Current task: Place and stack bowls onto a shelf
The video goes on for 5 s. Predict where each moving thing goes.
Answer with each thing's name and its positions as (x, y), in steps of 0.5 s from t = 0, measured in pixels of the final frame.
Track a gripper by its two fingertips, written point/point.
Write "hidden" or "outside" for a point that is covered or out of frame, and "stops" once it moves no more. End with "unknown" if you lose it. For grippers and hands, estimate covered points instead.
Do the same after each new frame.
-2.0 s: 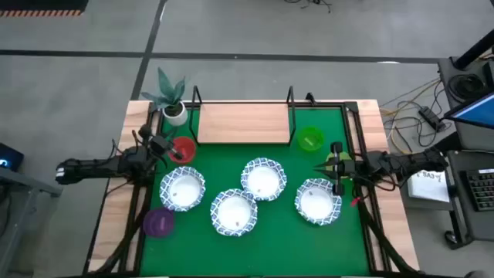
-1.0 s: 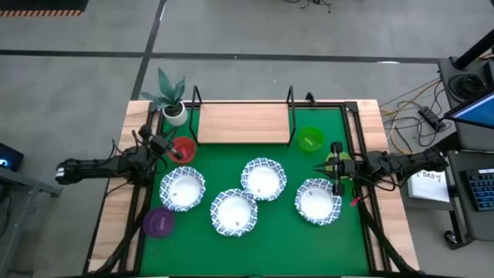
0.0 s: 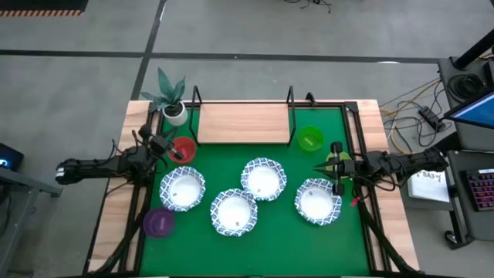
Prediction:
robot's left gripper: (178, 127)/(178, 127) (179, 128)/(179, 128) (180, 128)/(180, 128) (181, 127)/(181, 127) (183, 128)/(183, 128) (187, 129)/(187, 129) (219, 144)/(219, 144) (244, 183)/(244, 183) (246, 189)/(246, 189) (258, 186)/(258, 193) (269, 191)/(270, 201)
robot's right gripper: (311, 172)/(311, 170) (313, 168)/(313, 166) (321, 160)/(320, 159) (317, 158)/(316, 157) (306, 162)/(306, 161) (304, 161)/(304, 159) (300, 163)/(300, 162) stops

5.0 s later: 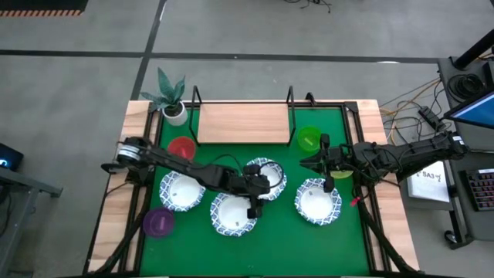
blue patterned white bowl: (263, 179) (263, 179) (263, 179) (264, 179) (264, 179) (265, 182) (266, 184) (259, 177) (243, 151) (234, 133) (232, 119)
robot's left gripper: (269, 191)/(270, 201) (269, 190)/(271, 200) (268, 192)/(269, 201) (268, 192)/(269, 200) (267, 192)/(269, 202) (266, 197)/(267, 200) (269, 199)/(269, 199) (261, 192)/(261, 192) (247, 167)/(247, 167) (240, 149)/(240, 149) (240, 133)/(240, 133)

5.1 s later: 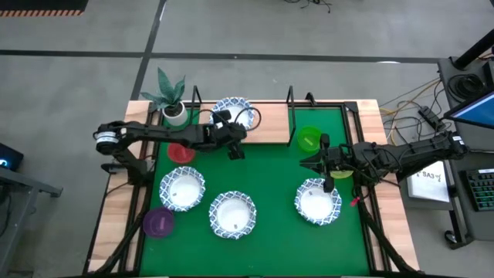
blue patterned white bowl: (232, 116) (240, 104) (242, 110) (245, 114) (246, 117) (244, 120) (240, 122) (236, 123) (234, 122) (232, 121) (228, 119)
robot's left gripper: (241, 129)/(241, 129) (249, 116)/(249, 116) (252, 117)/(253, 119) (254, 122)/(255, 124) (252, 121)/(255, 127) (250, 120)/(255, 127) (238, 119)/(242, 124) (221, 122)/(225, 126) (221, 116)/(226, 120) (255, 130)/(259, 135) (240, 126)/(244, 131)

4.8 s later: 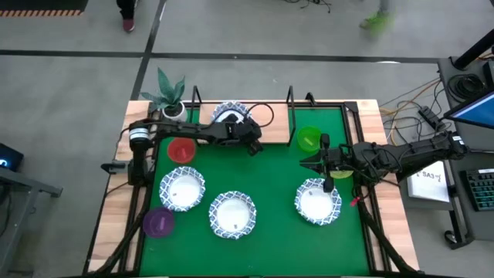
blue patterned white bowl: (232, 215) (232, 215) (232, 215) (232, 215) (232, 215) (232, 212) (235, 210) (231, 158) (225, 114) (223, 113) (220, 117)
robot's left gripper: (246, 129)/(250, 134) (240, 125)/(244, 129) (249, 148)/(251, 154) (237, 197)/(237, 204) (229, 193)/(229, 204) (228, 187)/(228, 195) (231, 191)/(231, 191) (233, 148)/(233, 148) (210, 101)/(210, 101) stops

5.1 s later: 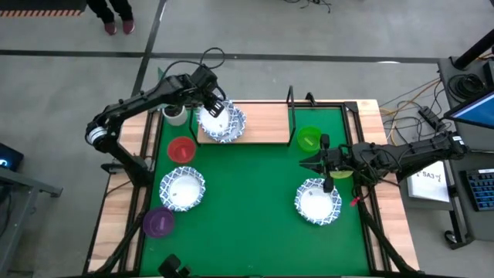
robot's left gripper: (209, 97)/(214, 101) (220, 113)/(223, 118) (210, 126)/(211, 128) (209, 128)/(210, 129) (215, 128)/(216, 129) (204, 125)/(205, 127) (213, 126)/(214, 128) (230, 103)/(231, 105) (223, 101)/(224, 102) (222, 108)/(223, 109) (235, 164)/(235, 166)

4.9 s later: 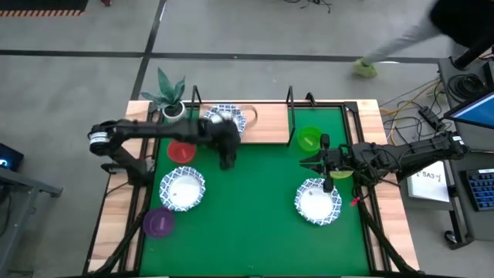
blue patterned white bowl: (224, 122) (223, 120) (223, 117) (222, 112) stops
robot's left gripper: (235, 152)/(235, 154) (230, 162)/(231, 163) (228, 136)/(228, 138) (242, 164)/(243, 165) (245, 197)/(244, 199) (230, 178)/(230, 180) (222, 174)/(222, 177) (219, 171)/(219, 173) (217, 173)/(217, 175) (217, 172)/(217, 174) (218, 169)/(217, 171)
robot's right gripper: (299, 164)/(299, 163) (299, 164)/(299, 162) (299, 164)/(299, 162) (299, 164)/(299, 162) (294, 174)/(294, 173) (301, 165)/(301, 164) (302, 148)/(302, 147) (300, 146)/(301, 145) (303, 152)/(305, 148) stops

